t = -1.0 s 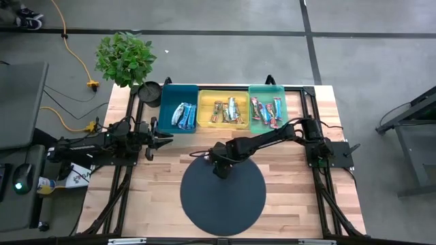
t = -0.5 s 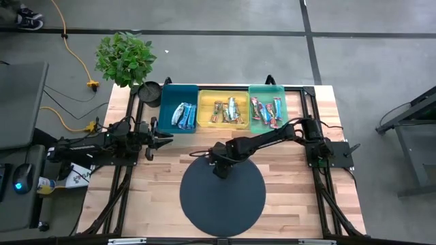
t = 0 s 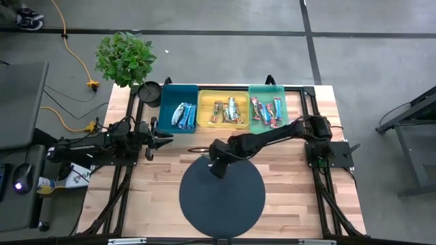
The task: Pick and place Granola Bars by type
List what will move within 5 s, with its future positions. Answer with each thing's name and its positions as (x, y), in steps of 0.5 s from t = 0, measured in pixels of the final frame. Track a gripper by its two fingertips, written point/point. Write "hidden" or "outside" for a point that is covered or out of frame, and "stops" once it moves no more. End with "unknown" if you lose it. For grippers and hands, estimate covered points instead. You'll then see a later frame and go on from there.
brown wrapped granola bar: hidden hidden hidden (216, 90) (230, 84) hidden hidden hidden hidden (237, 112) (237, 112)
robot's right gripper: (218, 162)/(220, 159) (197, 155)/(198, 152) (188, 126)/(190, 123) (221, 87)/(225, 87) (229, 93)/(232, 93) (234, 108)/(237, 109) (236, 112)/(240, 112) (231, 108)/(238, 108) (228, 104)/(231, 101) (243, 109)/(243, 109) (266, 120)/(266, 120)

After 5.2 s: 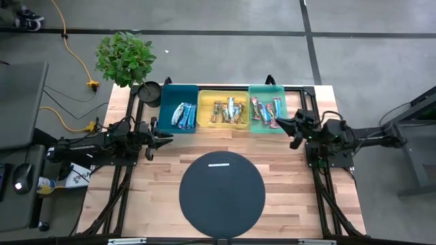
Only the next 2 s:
robot's right gripper: (274, 120)/(274, 120) (278, 131)/(278, 131) (273, 146)/(273, 146) stops

